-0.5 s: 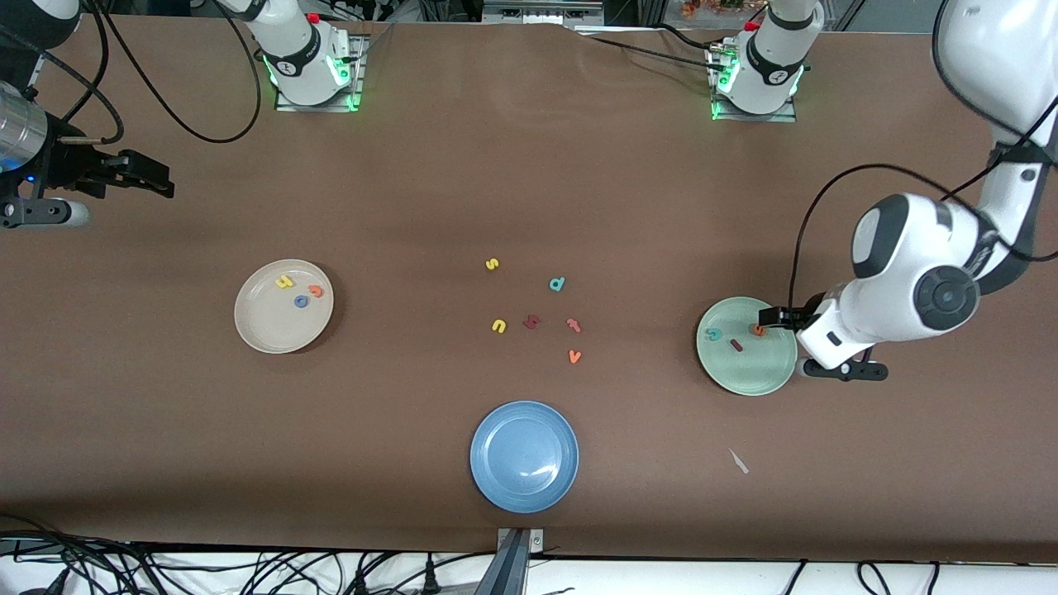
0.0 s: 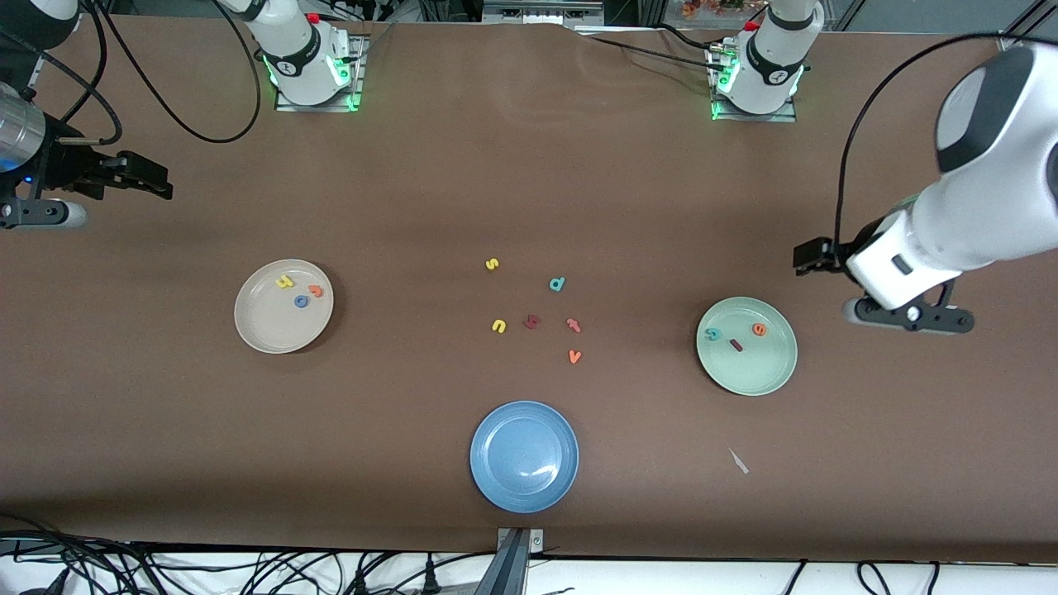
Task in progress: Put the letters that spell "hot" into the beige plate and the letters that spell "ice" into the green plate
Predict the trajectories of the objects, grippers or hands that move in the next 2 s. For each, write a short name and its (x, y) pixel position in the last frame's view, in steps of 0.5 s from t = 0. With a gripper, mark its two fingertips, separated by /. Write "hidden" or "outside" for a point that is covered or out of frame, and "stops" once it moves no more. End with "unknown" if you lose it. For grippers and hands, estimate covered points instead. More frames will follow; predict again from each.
robot's left gripper: (797, 271)/(858, 279) (822, 225)/(891, 235) (851, 196)/(917, 207) (859, 178)/(928, 189) (861, 177)/(930, 187)

